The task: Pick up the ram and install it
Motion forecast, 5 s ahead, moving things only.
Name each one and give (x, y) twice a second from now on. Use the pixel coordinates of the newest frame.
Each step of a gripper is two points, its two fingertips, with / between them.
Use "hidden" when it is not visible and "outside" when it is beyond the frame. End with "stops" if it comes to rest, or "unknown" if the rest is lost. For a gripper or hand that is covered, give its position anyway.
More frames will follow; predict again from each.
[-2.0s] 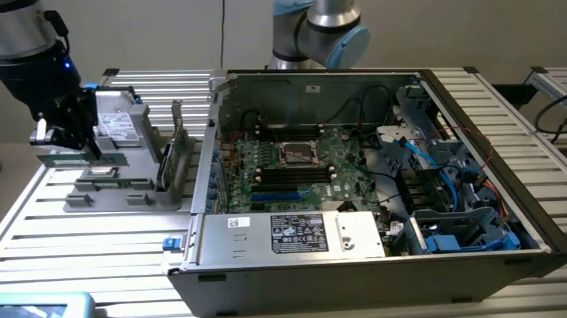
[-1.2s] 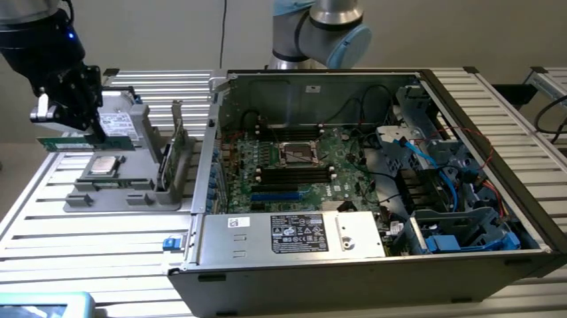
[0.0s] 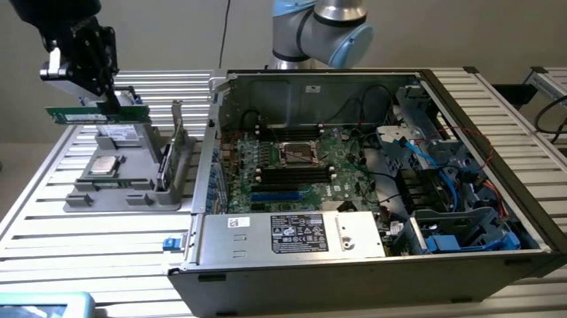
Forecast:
green RAM stick: (98, 115) (106, 101) (120, 92) (135, 86) (152, 85) (169, 85) (188, 85) (207, 87) (225, 89) (242, 90) (255, 91)
gripper: (114, 112)/(113, 113) (123, 98)/(122, 99) (136, 84)/(135, 85) (154, 83)/(153, 84) (170, 82)/(170, 83) (188, 82)/(188, 83) (206, 83)/(206, 84) (224, 84)/(224, 85) (242, 87)/(242, 87) (259, 88)/(259, 88) (271, 88)/(271, 89)

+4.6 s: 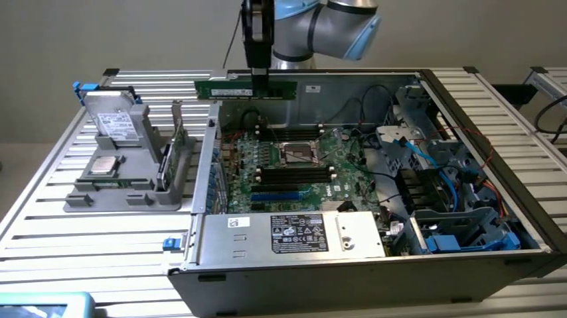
green RAM stick: (245, 90) (257, 91) (267, 91) (274, 91) (281, 91) (287, 91) (293, 89) stops
gripper: (262, 88)/(262, 89) (273, 88)/(273, 89) (284, 90)/(284, 91) (291, 91)/(291, 92) (296, 90)/(296, 91) (302, 88)/(302, 89) (307, 86)/(307, 87) (306, 80)/(307, 80) (306, 78)/(306, 78) (310, 80)/(310, 81) (310, 82)/(310, 83)

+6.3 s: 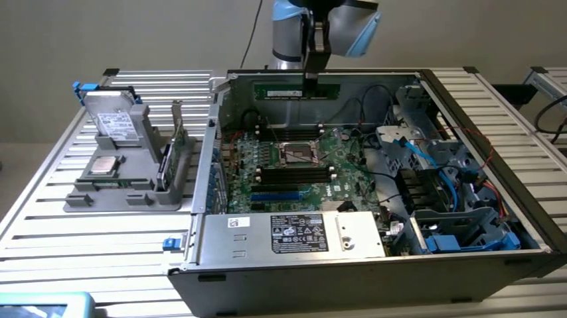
green RAM stick: (297, 92) (297, 96) (298, 100) (298, 104) (298, 108) (298, 112) (298, 115) (299, 117) (299, 120) (299, 122) (299, 125)
gripper: (309, 89)/(309, 90) (309, 93)/(309, 94) (309, 97)/(310, 98) (310, 101)/(310, 102) (309, 106)/(310, 106) (309, 110)/(309, 111) (310, 112)/(310, 113) (311, 115)/(311, 116) (311, 117)/(311, 118) (311, 119)/(311, 120) (311, 123)/(311, 123)

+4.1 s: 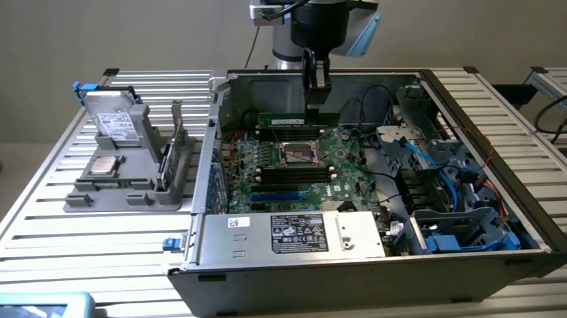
green RAM stick: (299, 120) (299, 123) (299, 126) (299, 129) (299, 132) (299, 132) (299, 132) (299, 133) (299, 136) (299, 138) (299, 142)
gripper: (311, 118)/(311, 118) (311, 120)/(311, 120) (311, 123)/(311, 124) (310, 127)/(310, 128) (310, 129)/(310, 130) (310, 129)/(310, 130) (310, 129)/(310, 130) (310, 131)/(310, 131) (311, 132)/(311, 133) (310, 136)/(310, 137) (310, 140)/(310, 141)

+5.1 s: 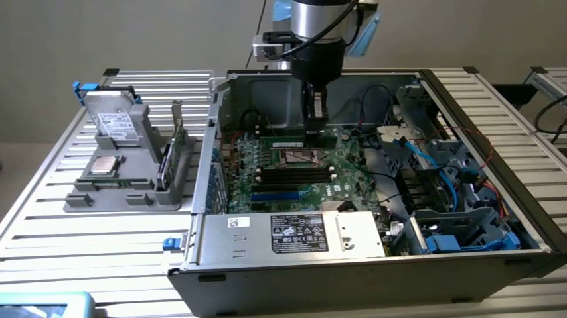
green RAM stick: (299, 143) (298, 146) (298, 149) (298, 151) (298, 152) (298, 153) (298, 155) (298, 158) (298, 160) stops
gripper: (310, 141)/(310, 142) (309, 145)/(309, 145) (309, 147)/(309, 148) (309, 149)/(309, 149) (309, 150)/(309, 150) (309, 151)/(309, 151) (309, 153)/(309, 153) (308, 156)/(308, 156) (308, 158)/(308, 158) stops

